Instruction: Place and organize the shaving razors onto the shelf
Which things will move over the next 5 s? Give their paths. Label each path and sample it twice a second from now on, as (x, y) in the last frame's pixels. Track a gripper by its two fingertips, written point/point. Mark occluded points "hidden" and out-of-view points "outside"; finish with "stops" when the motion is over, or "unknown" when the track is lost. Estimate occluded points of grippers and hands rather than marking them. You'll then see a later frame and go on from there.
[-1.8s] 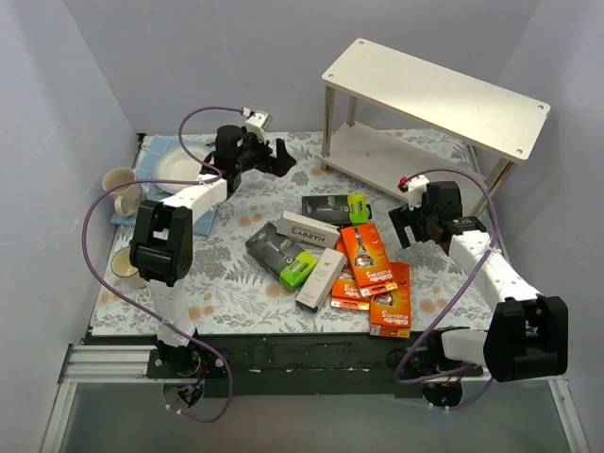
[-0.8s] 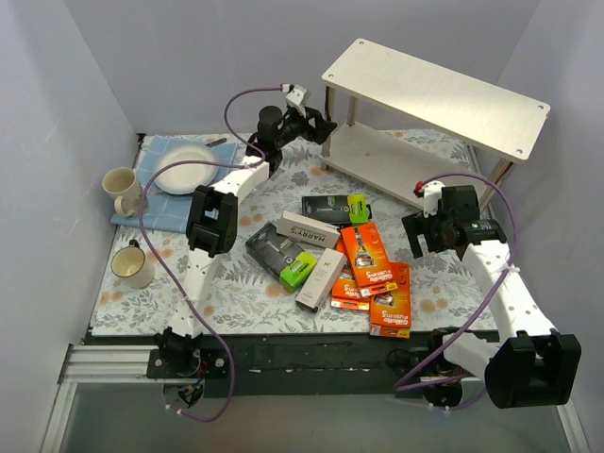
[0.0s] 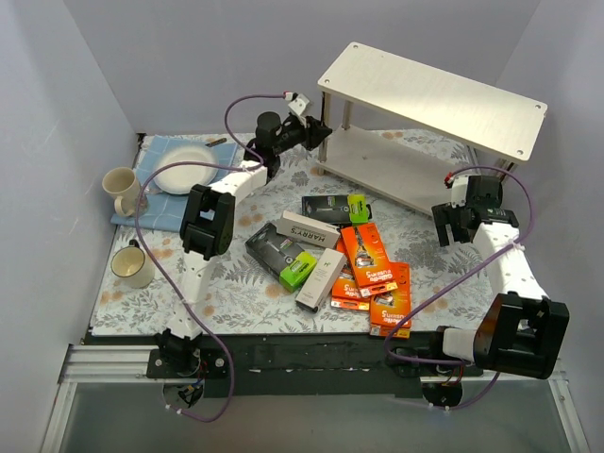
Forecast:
white two-tier shelf: (422, 126) (403, 125) (400, 115) (400, 110) stops
orange Gillette razor pack: (369, 259) (369, 259) (369, 259) (369, 259) (369, 259) (369, 259) (370, 259) (412, 255) stops
robot's left gripper: (326, 126)/(331, 130) (308, 141)/(313, 145) (302, 139)/(310, 145) (296, 135)/(306, 142) (278, 143)/(298, 153) (285, 210)/(303, 225) (298, 241)/(306, 246) (291, 254)/(304, 259) (270, 247)/(288, 252) (276, 198)/(298, 201) (301, 215)/(320, 217)
robot's right gripper: (446, 240)/(479, 233) (459, 222)/(490, 213) (459, 194)/(488, 185) (456, 179)/(484, 172) (452, 191)/(484, 186) (375, 232)/(393, 214) (330, 264)/(335, 248) (369, 259)/(380, 247) (380, 240)/(398, 227) (371, 209)/(393, 202) (354, 213)/(370, 215)

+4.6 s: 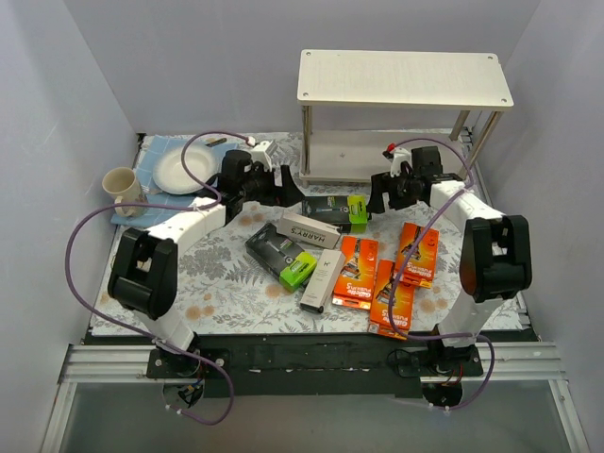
black and green razor box: (335, 212) (327, 219) (318, 226) (313, 229) (314, 229) (320, 228) (332, 228) (335, 224) (341, 218) (348, 217) (357, 222)
black and green razor box: (280, 257) (275, 262) (270, 268) stops
white Harry's box: (308, 229) (305, 237) (302, 246) (300, 250) stops
slim white box with H logo: (323, 280) (321, 288) (318, 295) stops
orange Gillette razor pack: (356, 273) (356, 279) (356, 285) (356, 288) stops
robot's left gripper: (284, 195)/(305, 197) (300, 218)/(319, 220) (278, 239)/(298, 241) (263, 221)/(287, 222) (275, 224)/(295, 225) (281, 199)/(304, 200) (319, 222)/(336, 217) (332, 244)/(346, 228) (339, 242)/(353, 219) (342, 242)/(358, 219) (360, 262)/(380, 241)
robot's right gripper: (367, 209)/(388, 204) (352, 215)/(363, 217) (332, 242)/(343, 248) (351, 220)/(360, 224) (341, 229)/(344, 230) (356, 227)/(356, 228) (366, 226)/(366, 226) (367, 222)/(367, 222) (371, 215)/(371, 215) (376, 219)/(376, 219) (377, 229)/(377, 229)

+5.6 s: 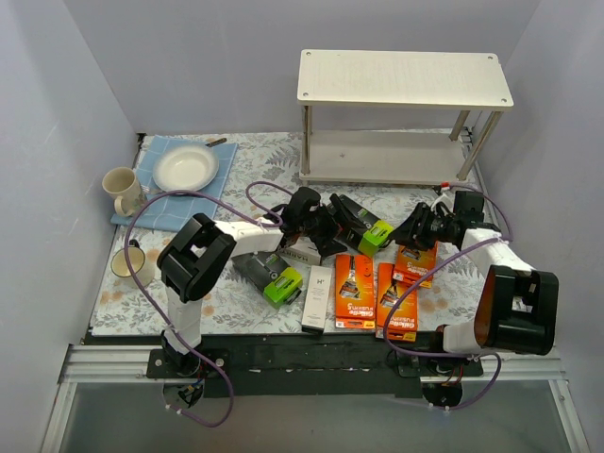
black and green razor box: (361, 225) (361, 224) (361, 223) (366, 223) (377, 226) (381, 230) (385, 228) (397, 211) (413, 185) (411, 178) (409, 172)
white Harry's box: (291, 250) (291, 250) (291, 250) (294, 248) (303, 242) (310, 238) stops
robot's left gripper: (346, 248)/(365, 226) (349, 244)/(368, 221) (349, 243)/(367, 221) (350, 244)/(368, 222) (364, 255)/(385, 235) (372, 257)/(394, 237) (375, 245)/(387, 234) (385, 225)/(396, 218) (401, 201)/(409, 196) (391, 192)/(406, 185) (379, 187)/(384, 186)
robot's right gripper: (389, 235)/(396, 240) (389, 244)/(394, 248) (383, 244)/(383, 245) (385, 239)/(385, 239) (400, 238)/(400, 238) (396, 249)/(396, 249) (393, 259)/(393, 259) (398, 243)/(398, 243) (413, 221)/(413, 221) (420, 202)/(420, 202) (420, 191)/(420, 191)

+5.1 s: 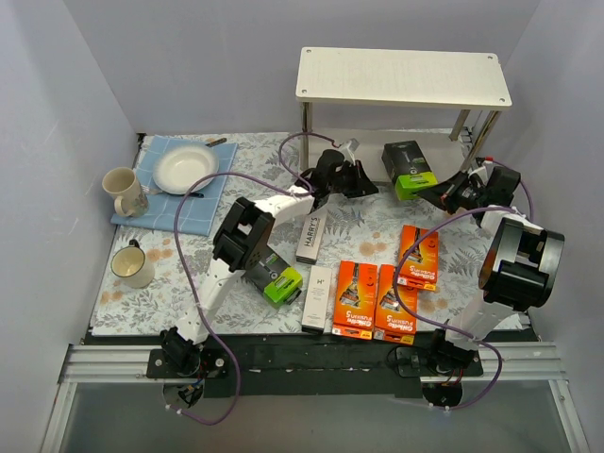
black and green razor box: (409, 170) (403, 160) (404, 155) (403, 155) (406, 154) (416, 151) (423, 150) (426, 149) (430, 149) (435, 148) (439, 149)
robot's left gripper: (377, 190)/(378, 190) (356, 181)/(357, 182) (362, 197)/(364, 198) (335, 195)/(336, 197) (316, 194)/(318, 195) (317, 193)/(319, 194) (320, 192)/(322, 193) (311, 186)/(312, 187) stops
robot's right gripper: (419, 191)/(419, 191) (411, 179)/(411, 179) (415, 169)/(417, 176) (389, 175)/(393, 174) (377, 169)/(377, 169) (391, 156)/(391, 156) (400, 146)/(400, 146) (394, 139)/(394, 139) (408, 139)/(408, 139) (407, 139)/(407, 139) (412, 140)/(412, 140)

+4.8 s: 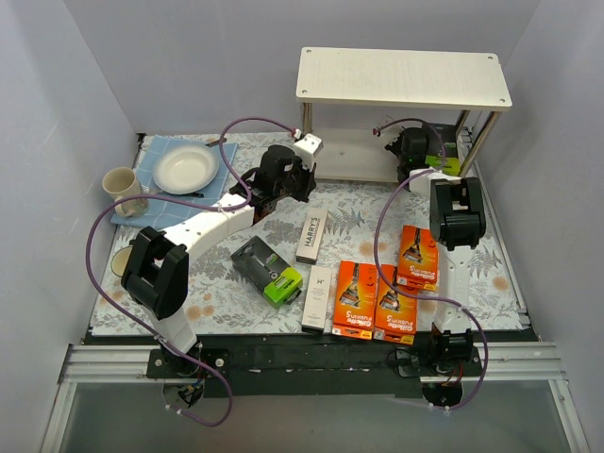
black and green razor box: (267, 271) (267, 271) (267, 271) (267, 271) (267, 271) (267, 271) (268, 270) (271, 269) (282, 258) (290, 247) (291, 246)
white Harry's box: (311, 236) (311, 236) (311, 236) (311, 236) (311, 236) (311, 236) (311, 236) (311, 236) (329, 236) (344, 241) (345, 242)
robot's left gripper: (314, 184)/(316, 185) (312, 190)/(314, 191) (312, 194)/(314, 195) (311, 195)/(313, 196) (294, 211)/(313, 225) (231, 222)/(254, 224) (237, 262)/(254, 252) (245, 270)/(258, 260) (262, 247)/(269, 239) (273, 228)/(282, 218) (258, 265)/(265, 257)
robot's right gripper: (413, 140)/(413, 140) (400, 154)/(400, 154) (418, 177)/(418, 177) (431, 183)/(431, 183) (407, 213)/(414, 208) (331, 216)/(341, 195) (287, 245)/(296, 231) (274, 252)/(287, 241) (289, 238)/(307, 230) (331, 232)/(350, 225) (314, 231)/(330, 225)

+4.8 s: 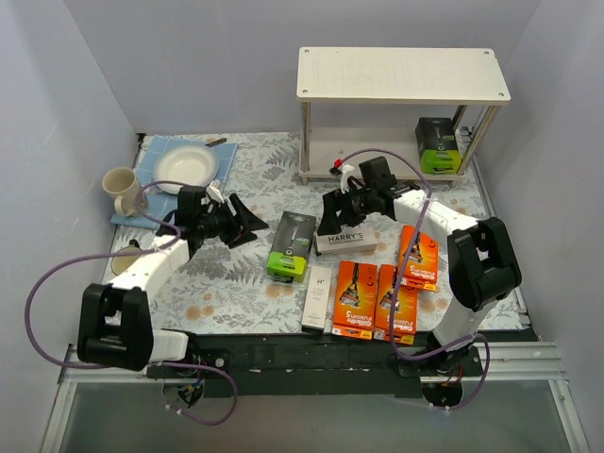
black and green razor box: (291, 246) (291, 246) (291, 246) (292, 246) (292, 246) (301, 227) (312, 223) (317, 224) (328, 206) (341, 183) (354, 161)
white Harry's box: (345, 242) (345, 242) (345, 242) (346, 242) (346, 242) (350, 243) (355, 246) (362, 245) stops
robot's left gripper: (257, 236)/(268, 226) (263, 278)/(269, 272) (276, 278)/(280, 275) (272, 277)/(279, 272) (274, 281)/(280, 277) (295, 259)/(296, 258) (311, 251)/(311, 250) (317, 251)/(318, 250) (312, 248)/(316, 246) (290, 238)/(296, 238) (295, 235)/(300, 236)
robot's right gripper: (319, 232)/(335, 223) (304, 234)/(317, 230) (308, 233)/(321, 232) (313, 240)/(324, 241) (311, 232)/(321, 237) (313, 236)/(326, 244) (313, 226)/(327, 240) (315, 230)/(327, 247) (329, 224)/(335, 232) (341, 189)/(346, 195) (360, 171)/(365, 177)

